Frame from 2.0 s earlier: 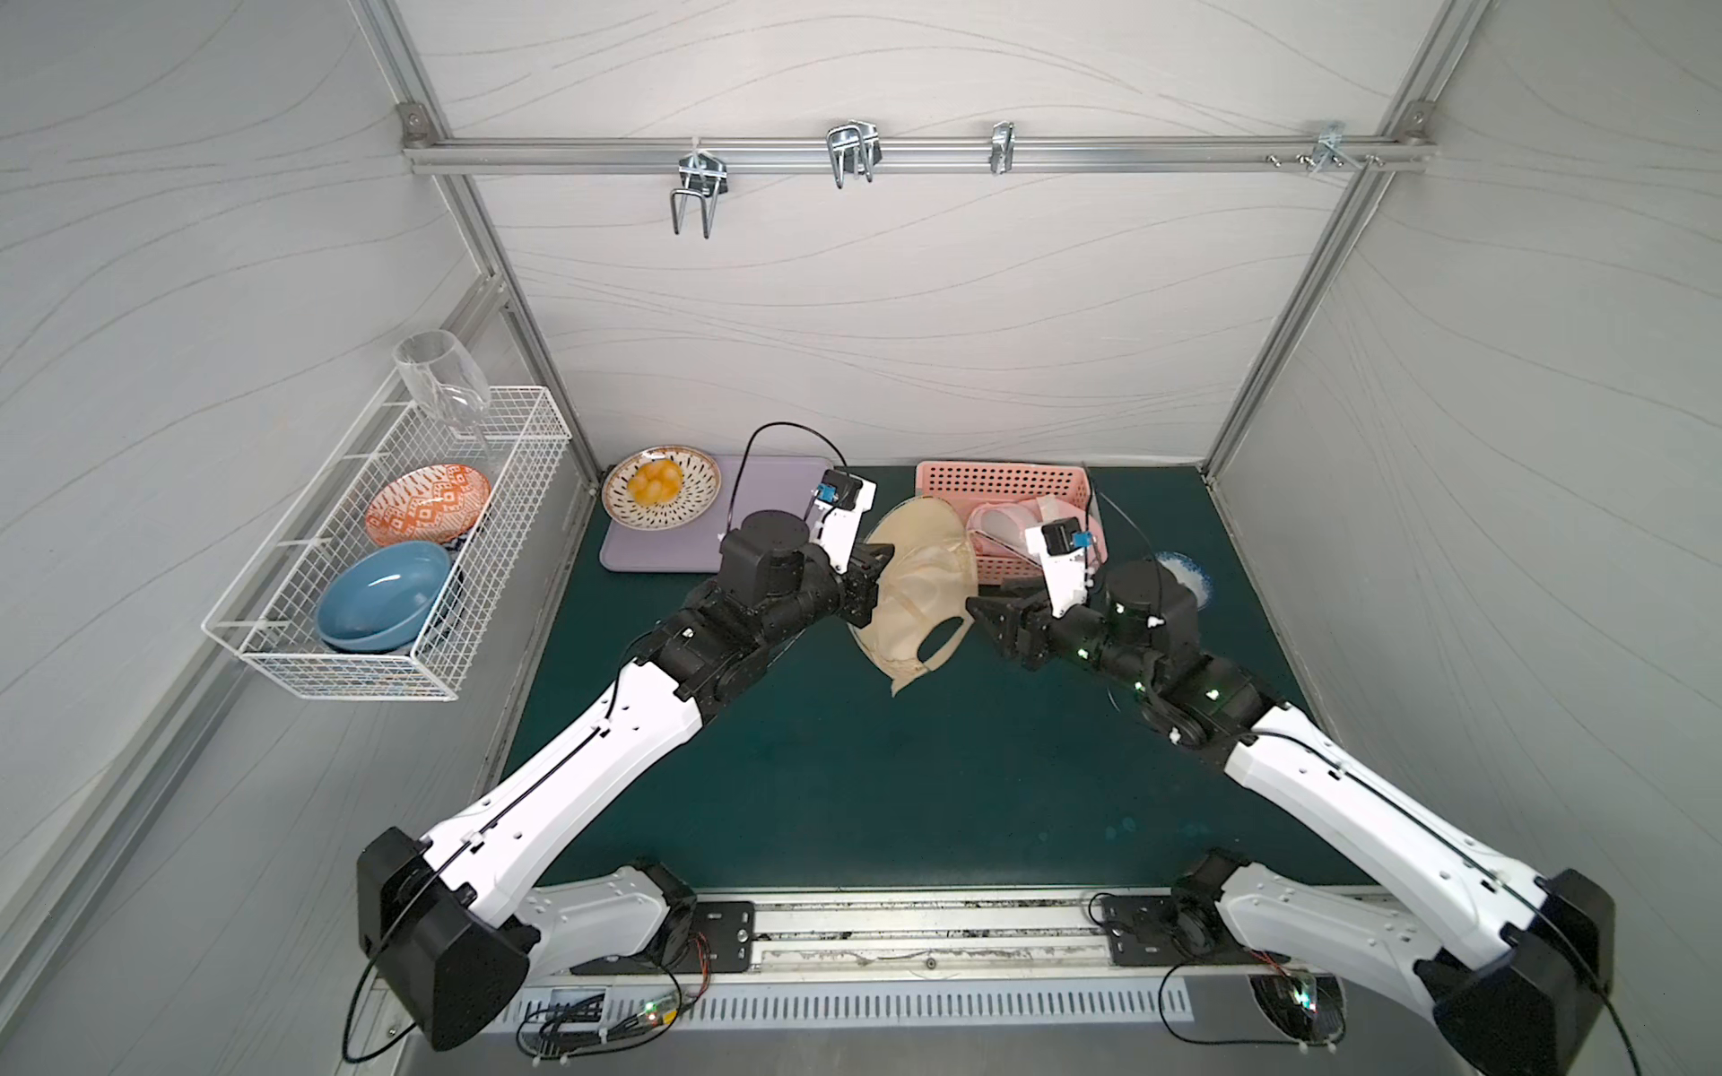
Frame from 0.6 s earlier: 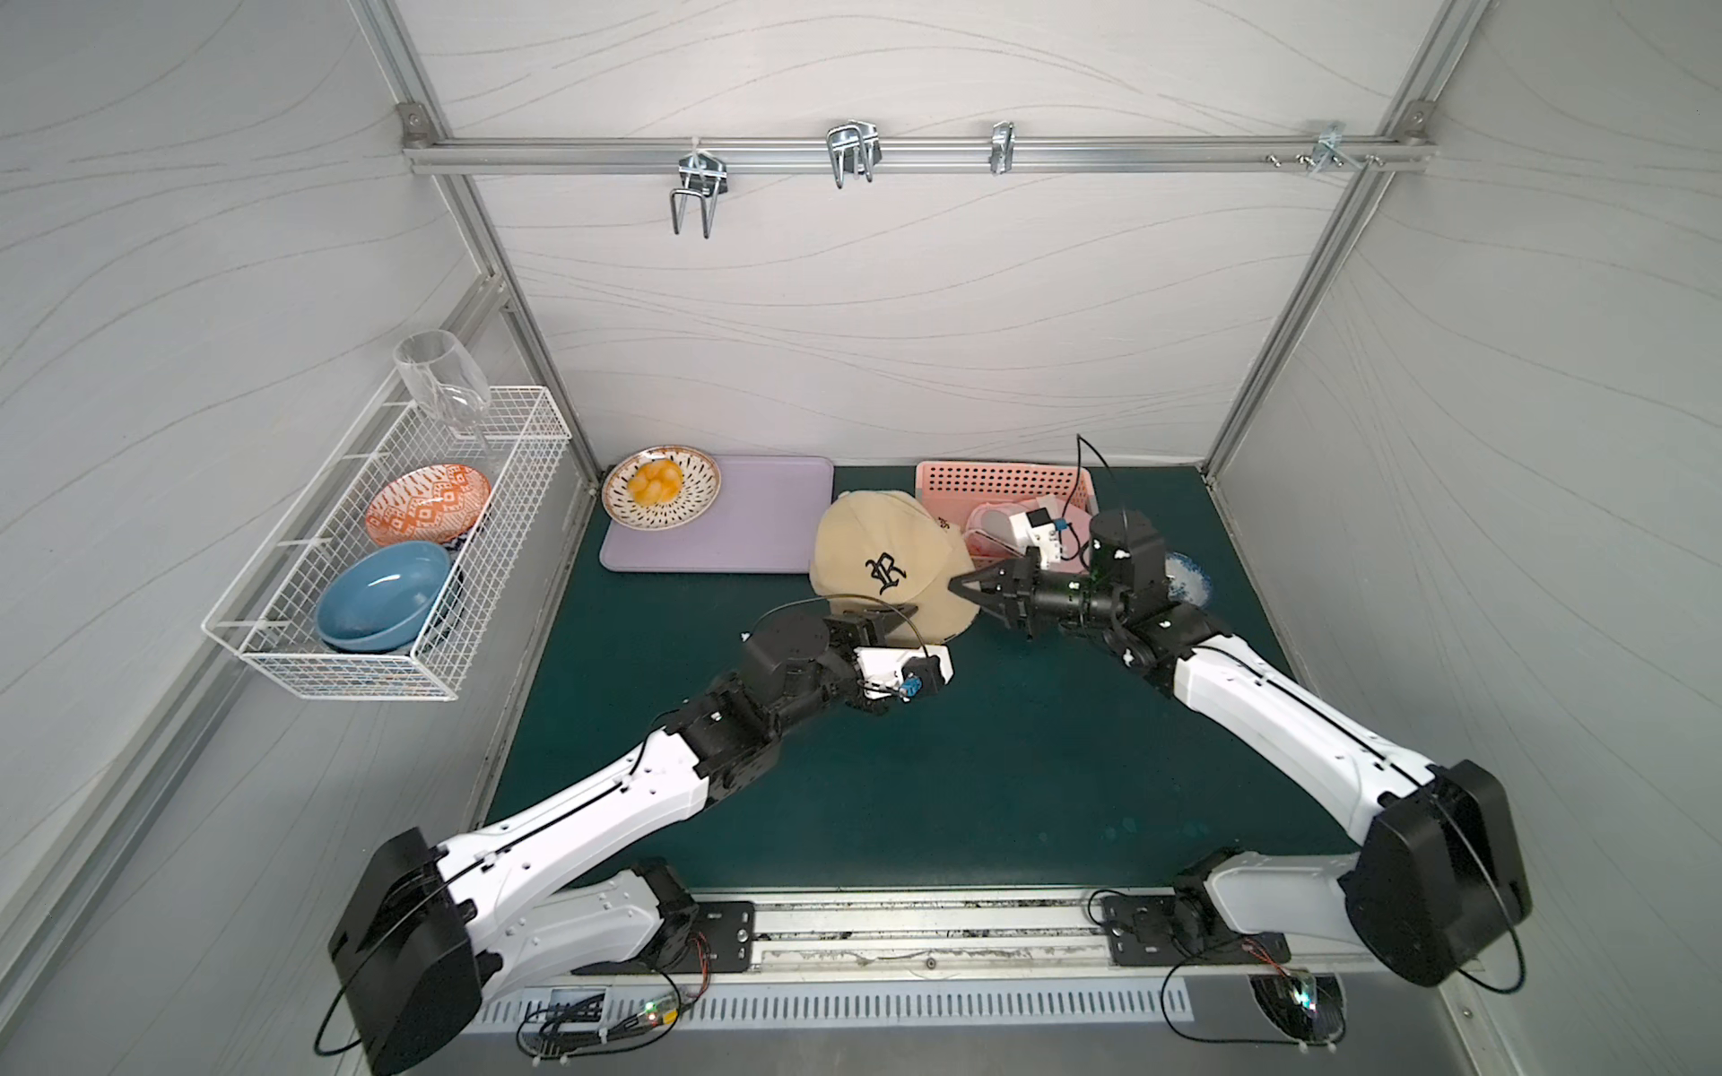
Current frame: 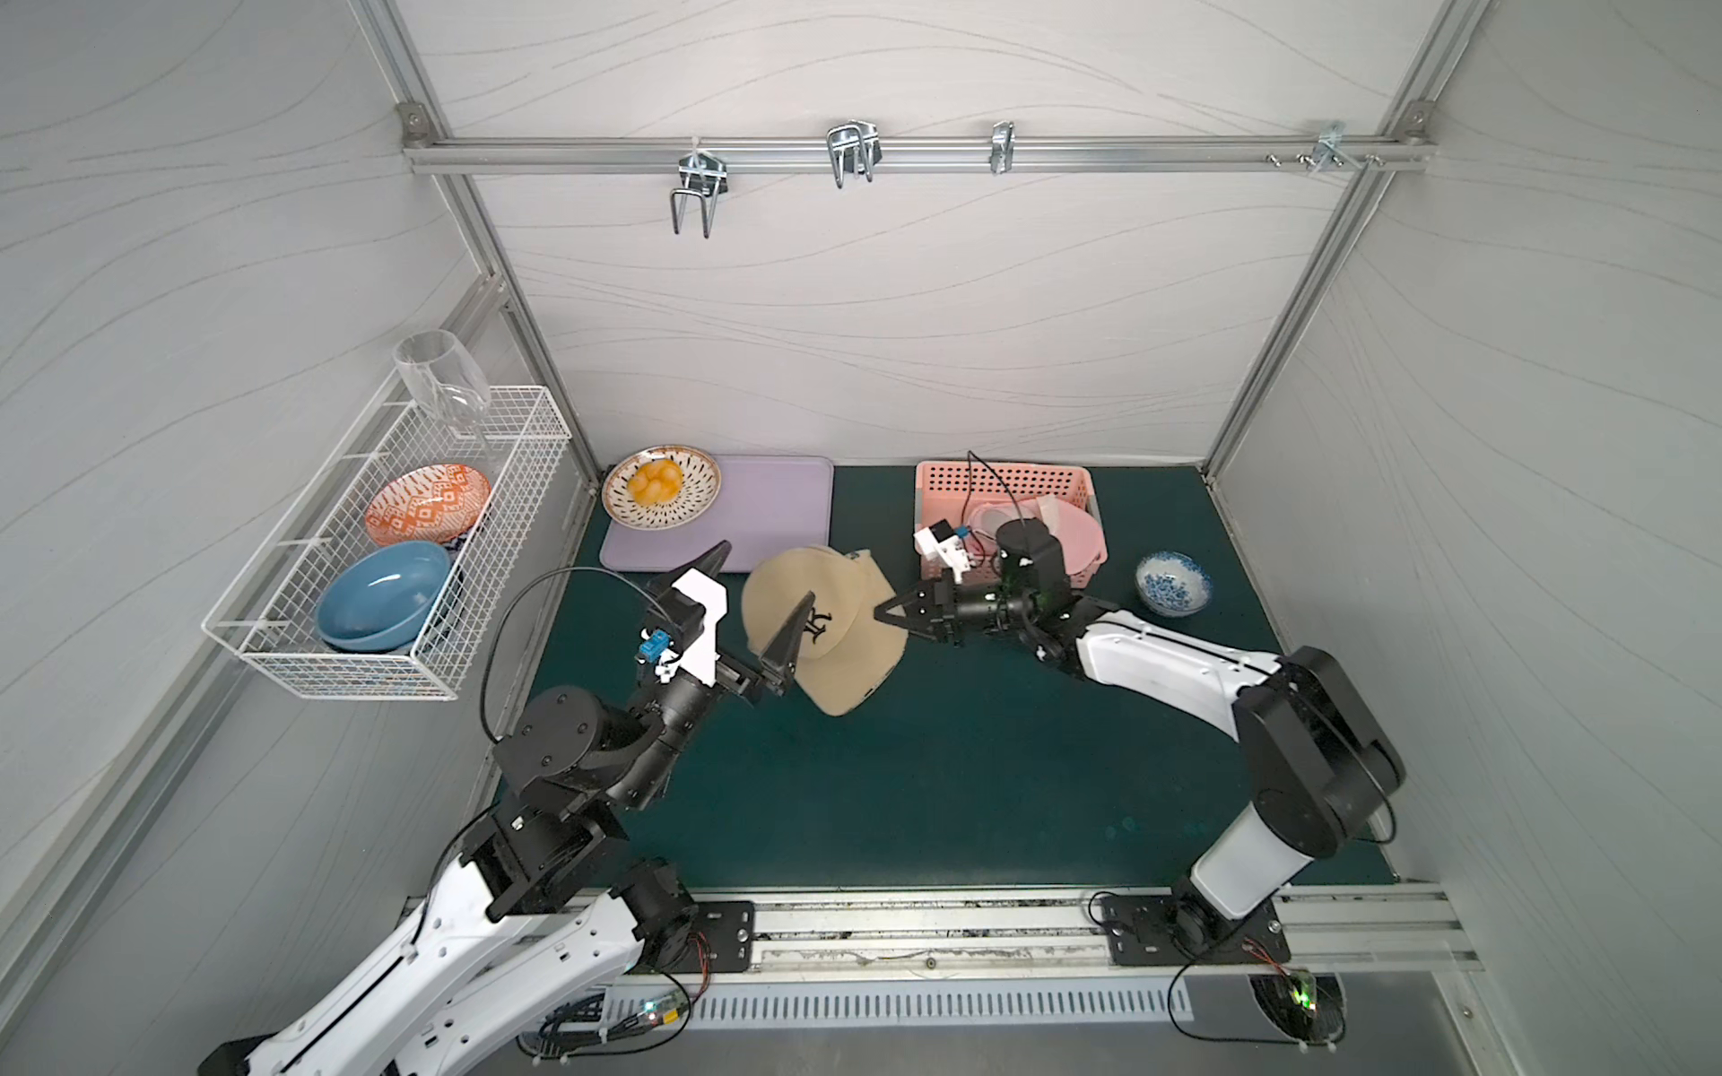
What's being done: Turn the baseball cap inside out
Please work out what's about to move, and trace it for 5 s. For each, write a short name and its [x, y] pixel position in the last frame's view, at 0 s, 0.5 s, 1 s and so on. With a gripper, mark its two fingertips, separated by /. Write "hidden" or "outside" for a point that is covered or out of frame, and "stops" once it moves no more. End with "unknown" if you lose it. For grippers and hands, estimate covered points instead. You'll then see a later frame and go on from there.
beige baseball cap: [823, 624] [786, 664] [765, 693] stops
pink baseball cap: [1033, 533] [1033, 533] [1033, 533] [1033, 533] [1033, 533] [1033, 533] [1033, 528] [1026, 522] [1020, 519] [1030, 449] [1020, 534]
robot's left gripper: [738, 546]/[817, 595] [757, 553]/[834, 592] [775, 556]/[850, 594] [786, 564]/[859, 595] [886, 560]/[936, 610] [1005, 535]/[1020, 582] [1034, 551]/[1038, 592] [1042, 563]/[1042, 569] [1042, 559]/[1043, 563] [1047, 484]/[1048, 489] [1027, 558]/[1028, 564]
robot's right gripper: [875, 615]/[876, 617] [794, 652]/[794, 654] [822, 688]/[838, 706] [903, 648]/[955, 654] [1077, 575]/[1120, 606] [1093, 577]/[1130, 611] [1086, 595]/[1121, 630] [1084, 597]/[1119, 632] [1092, 593]/[1128, 626] [1110, 575]/[1147, 604] [1112, 545]/[1138, 565]

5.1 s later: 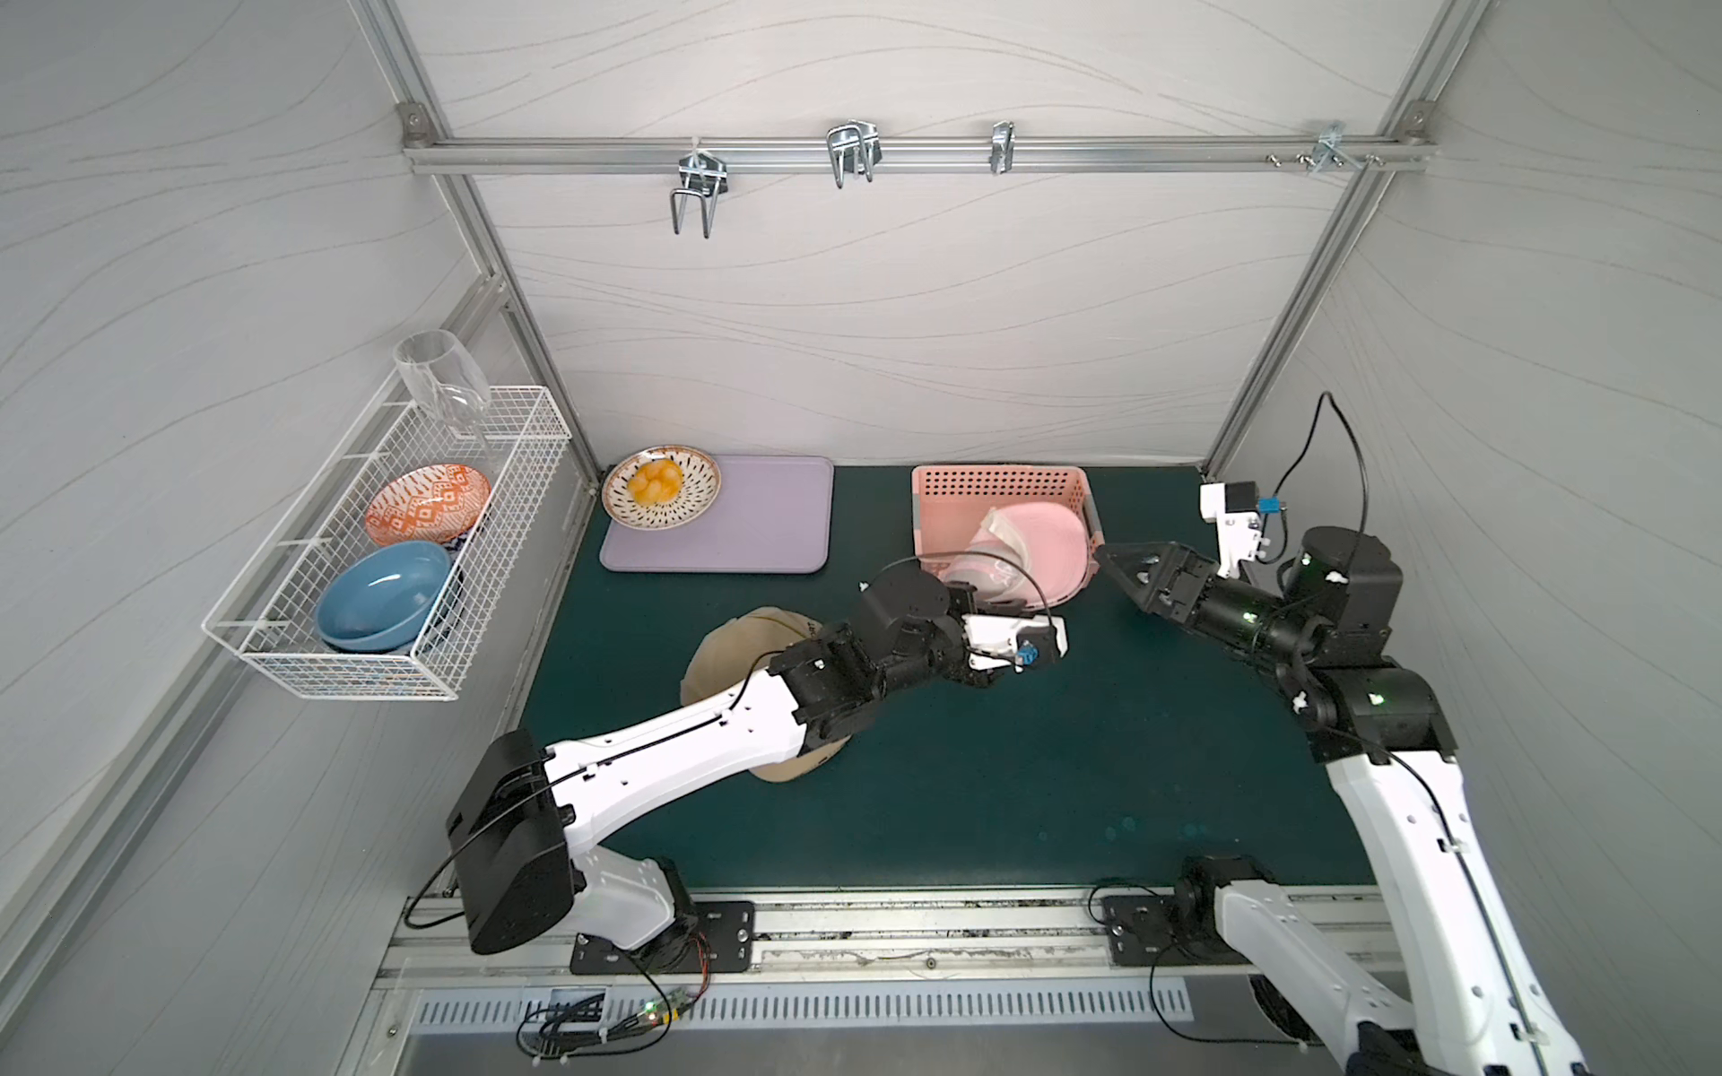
pink baseball cap: [1017, 560] [1007, 591] [998, 591] [964, 625] [933, 679] [930, 677] [927, 634] [929, 594] [936, 565] [942, 558] [957, 562]
robot's left gripper: [1025, 604]/[1026, 609] [1012, 632]/[1013, 638] [1018, 643]/[1019, 652] [888, 535]/[917, 610] [923, 596]/[930, 656] [928, 604]/[934, 655] [939, 622]/[940, 627] [883, 542]/[888, 543] [891, 543]/[895, 542] [901, 544]/[904, 543] [931, 548]/[934, 546]
robot's right gripper: [1097, 552]/[1122, 569] [1060, 568]/[1093, 584] [1035, 589]/[1040, 591] [989, 601]/[991, 601] [956, 647]/[958, 645] [956, 656]/[958, 654] [961, 645]/[983, 626] [1026, 599]/[1065, 577] [952, 627]/[959, 620] [949, 598]/[955, 596] [964, 585]/[972, 584]

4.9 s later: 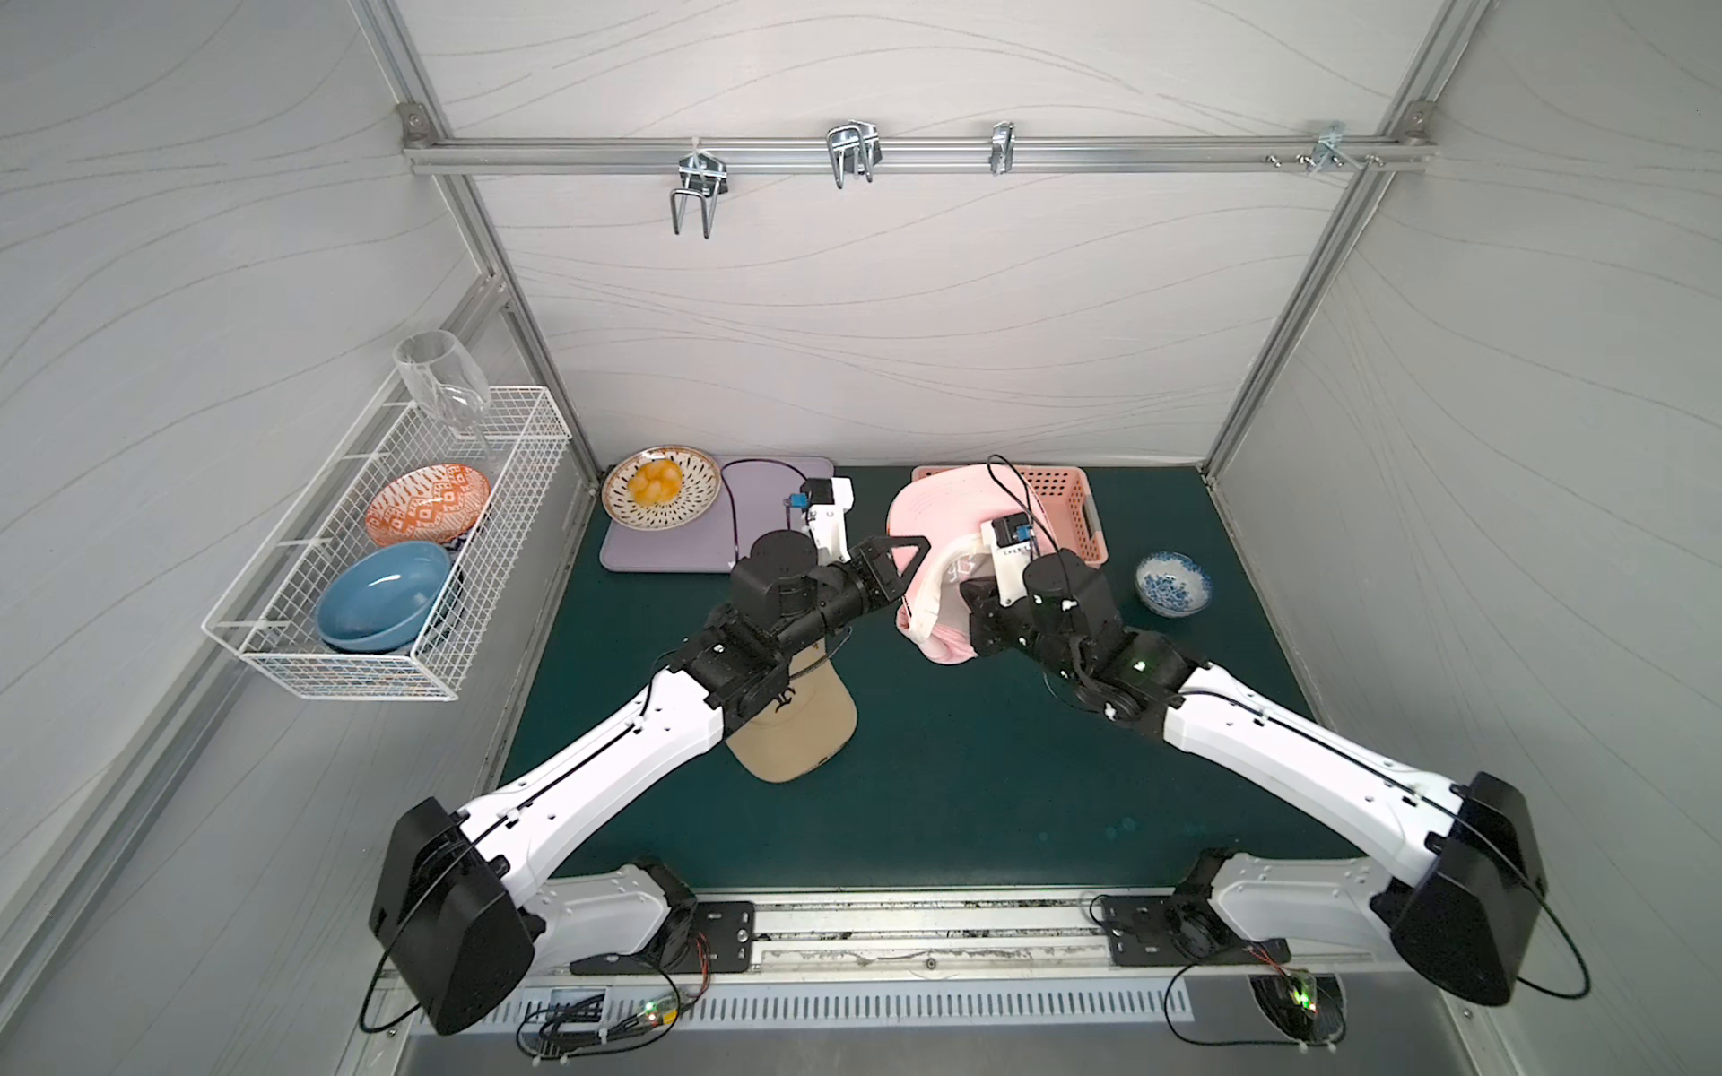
pink baseball cap: [963, 560] [939, 570] [923, 557] [915, 546] [901, 554] [883, 570] [883, 584] [888, 581] [885, 573] [903, 544] [923, 514]
robot's left gripper: [928, 546]/[931, 544] [902, 555]/[906, 554] [879, 543]/[883, 541] [872, 534]/[877, 532] [858, 525]/[862, 526] [852, 518]/[852, 520] [858, 530]/[857, 532] [865, 528]/[864, 528] [867, 520]/[867, 520] [865, 495]/[866, 495] [863, 491]/[866, 491]
robot's right gripper: [961, 587]/[967, 585] [962, 592]/[983, 588] [942, 620]/[979, 599] [913, 645]/[945, 612] [1012, 639]/[1042, 604] [1016, 698]/[1026, 631] [966, 718]/[970, 640] [955, 699]/[962, 617] [942, 688]/[943, 653] [952, 622]/[955, 616] [1033, 544]/[1038, 543]

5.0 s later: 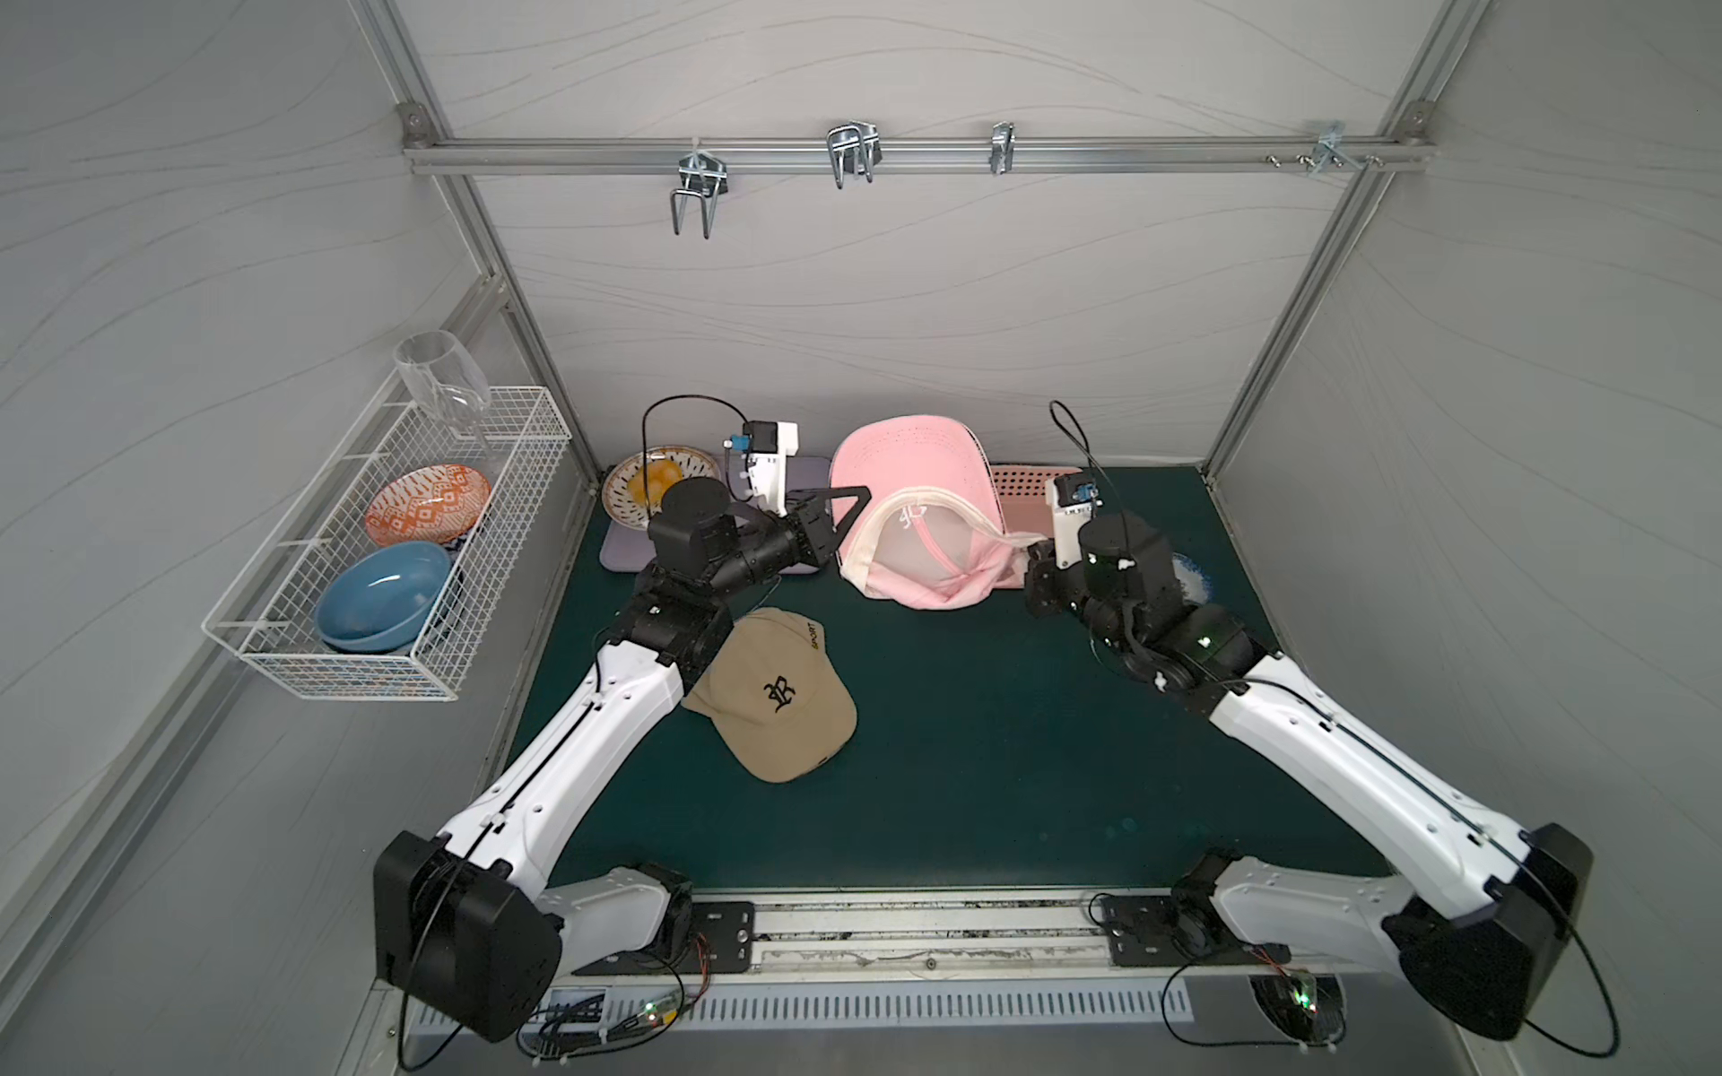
pink baseball cap: [923, 514] [906, 514] [885, 522] [879, 551] [884, 576] [885, 579] [890, 576] [915, 568] [910, 574] [937, 591] [931, 573]
robot's left gripper: [863, 491]/[866, 491] [861, 502]/[866, 501] [822, 510]/[826, 506] [790, 570]/[793, 564] [805, 598]/[806, 592] [807, 599]/[807, 593] [806, 583]/[808, 577] [863, 534]/[869, 534] [873, 525]/[878, 527] [903, 538]/[908, 540] [882, 528]/[888, 530]
robot's right gripper: [1033, 544]/[1038, 543] [1022, 570]/[1062, 567] [973, 628]/[1008, 598] [904, 683]/[930, 635] [890, 672]/[918, 620] [896, 642]/[911, 619] [906, 660]/[909, 652] [929, 677]/[930, 668] [942, 749]/[947, 707] [922, 647]/[935, 629] [926, 637]/[952, 618]

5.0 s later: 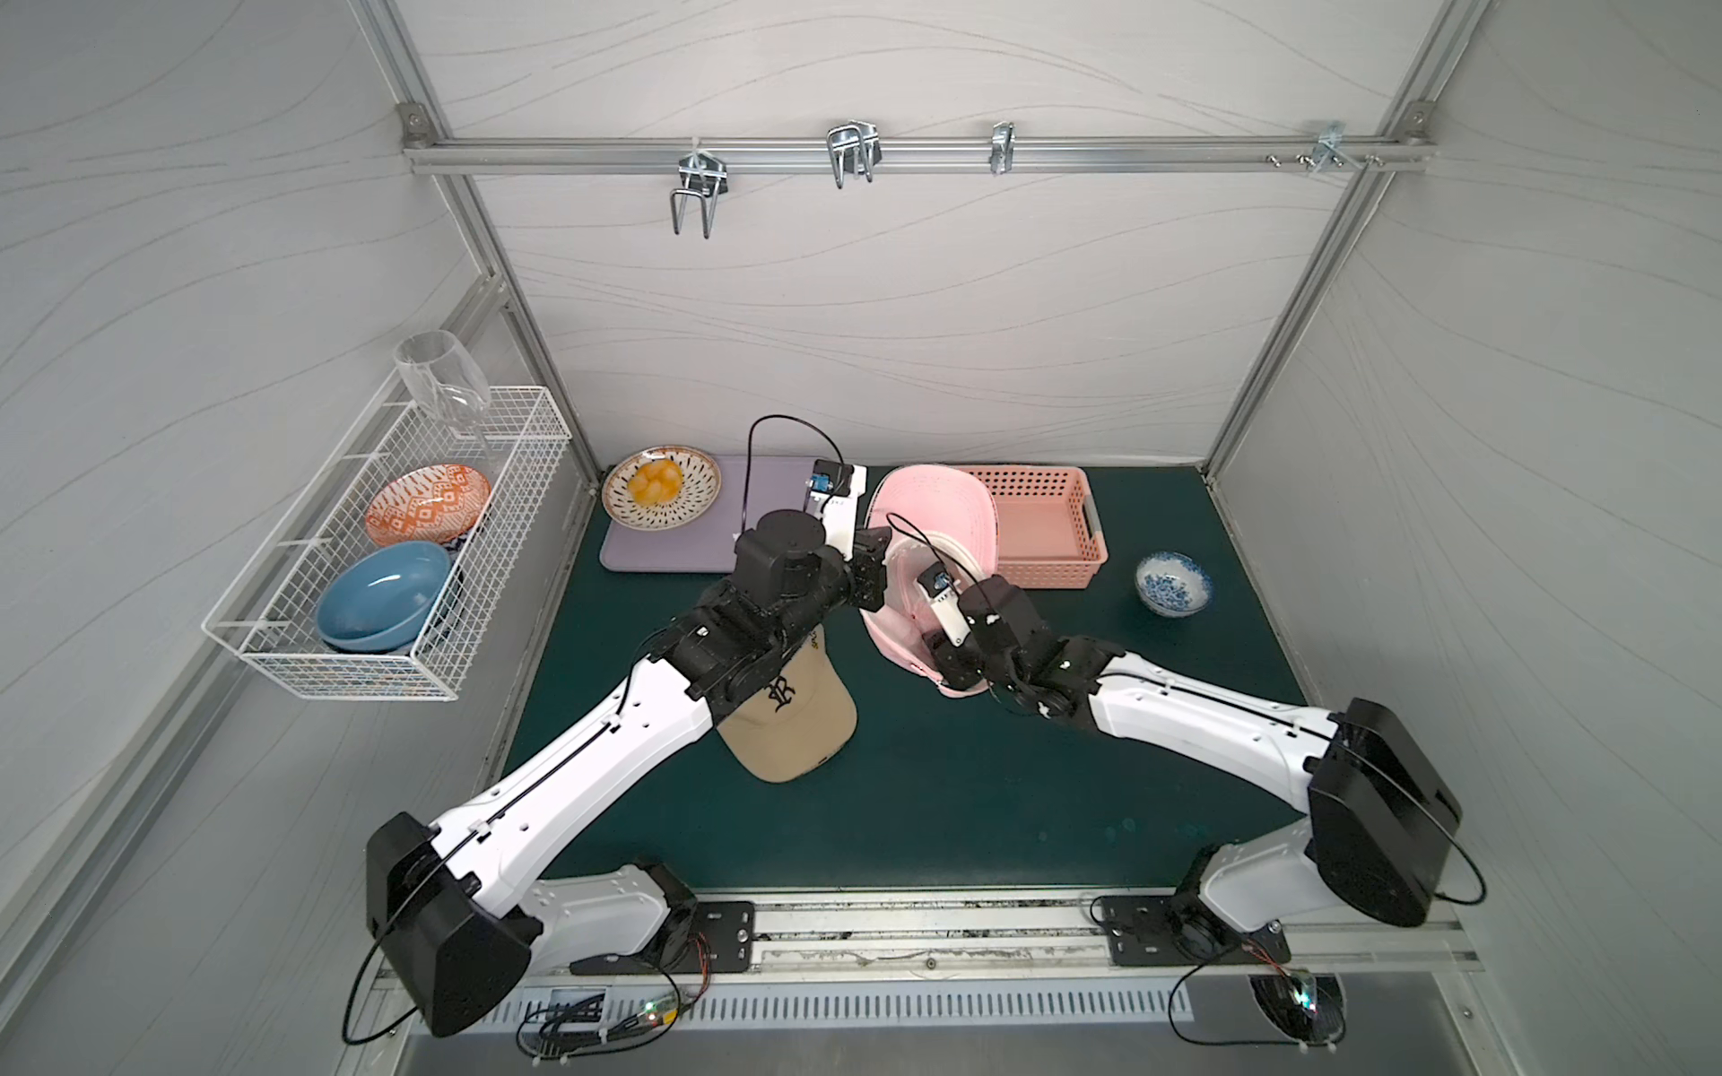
pink baseball cap: [931, 573] [942, 589] [942, 603] [934, 586] [943, 557] [939, 556] [945, 564] [936, 584] [905, 633] [906, 656] [949, 623]
robot's left gripper: [882, 528]/[887, 530] [901, 536]/[906, 538] [907, 548]/[912, 551] [909, 536]/[914, 541] [948, 540]/[951, 545] [959, 561]/[962, 566] [962, 587]/[965, 598] [821, 500]/[887, 542] [764, 551]/[819, 551] [794, 573]/[844, 573] [821, 594]/[868, 597]
robot's right gripper: [926, 637]/[952, 617] [934, 621]/[965, 593] [980, 598]/[1025, 570] [1037, 561]/[1076, 555] [997, 559]/[1016, 580] [999, 551]/[1013, 575] [1003, 576]/[1005, 581] [997, 616]/[999, 617] [978, 640]/[979, 641] [974, 661]/[975, 662] [1017, 641]/[1018, 642]

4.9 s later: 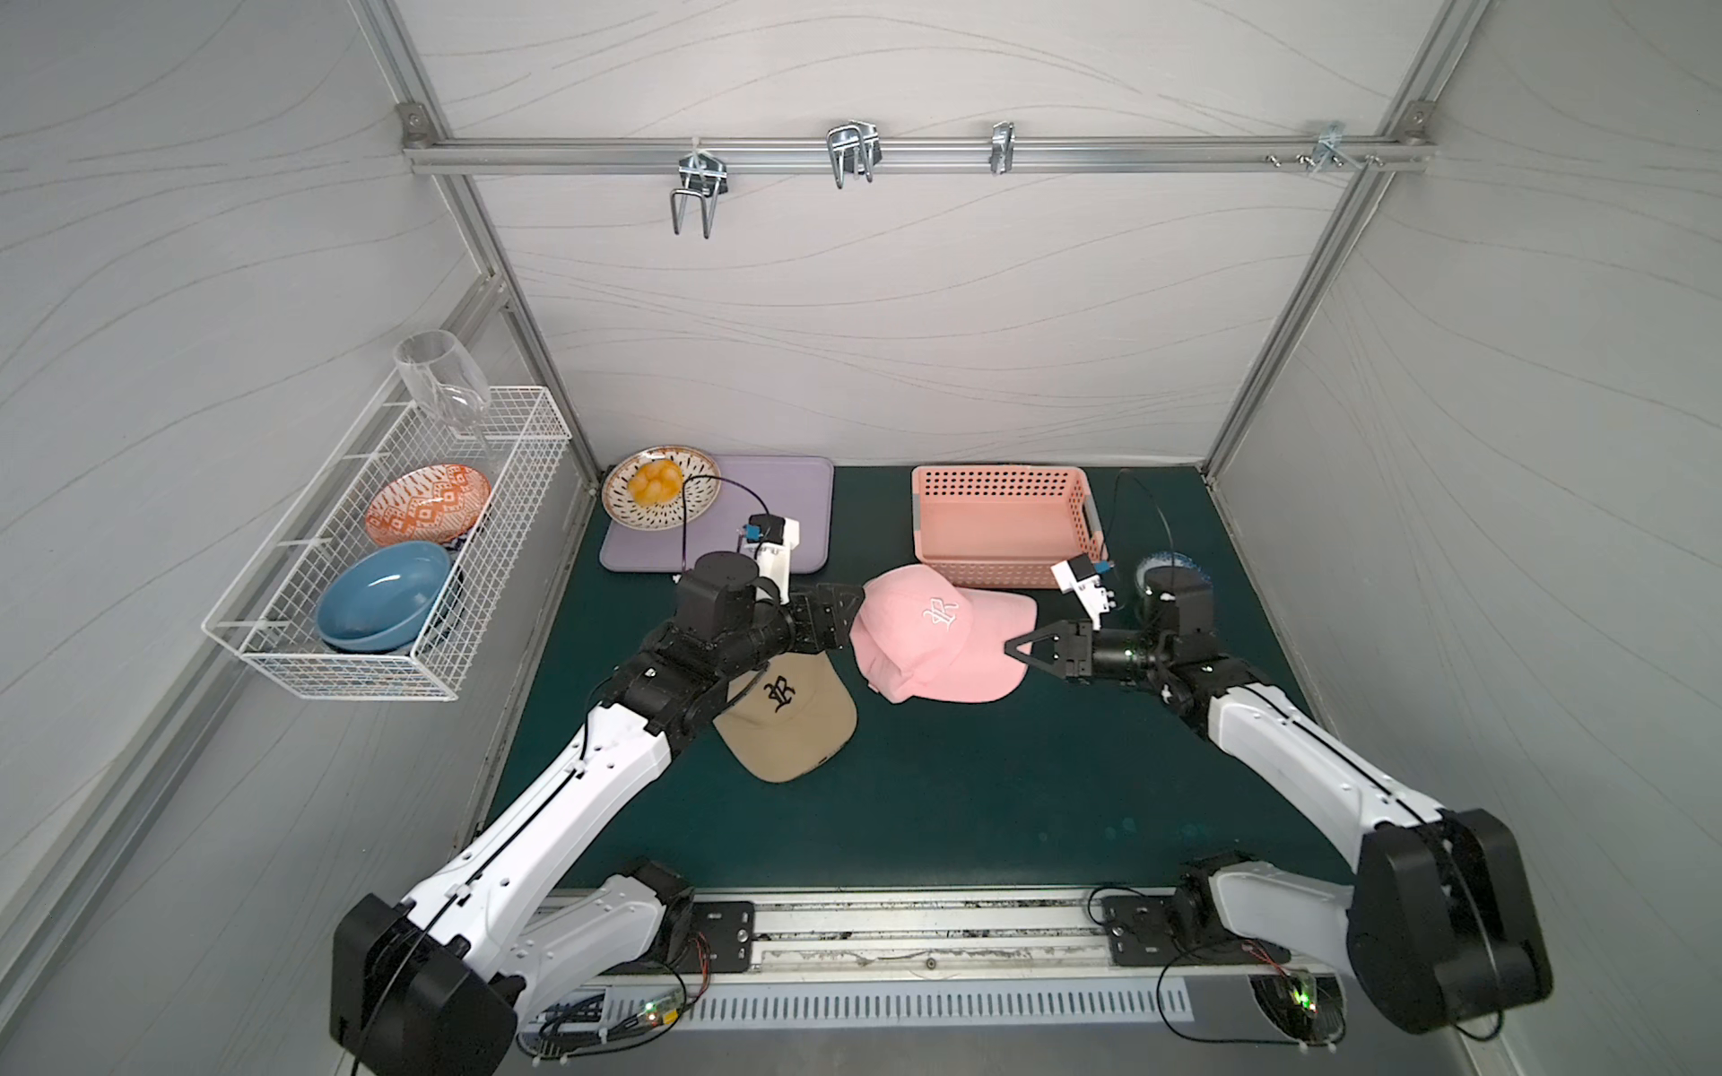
pink baseball cap: [939, 635] [1013, 550] [1015, 539] [1009, 545] [1005, 550] [1004, 555] [983, 586] [952, 629] [922, 672] [928, 705] [934, 710]
robot's left gripper: [817, 592]/[864, 594] [877, 630]/[921, 652] [895, 598]/[949, 629] [911, 564]/[958, 589] [930, 543]/[932, 544] [908, 536]/[921, 540] [858, 568]/[916, 600] [806, 612]/[865, 642] stops
robot's right gripper: [1006, 647]/[1007, 648] [1074, 582]/[1074, 584] [1056, 576]/[1057, 580] [1054, 578]/[1055, 582] [1049, 586]/[1050, 590] [1052, 592]/[1053, 596] [1051, 584]/[1052, 588] [1002, 618]/[1003, 620] [982, 687]/[983, 688] [992, 727]/[999, 730] [1012, 727]/[1048, 740]

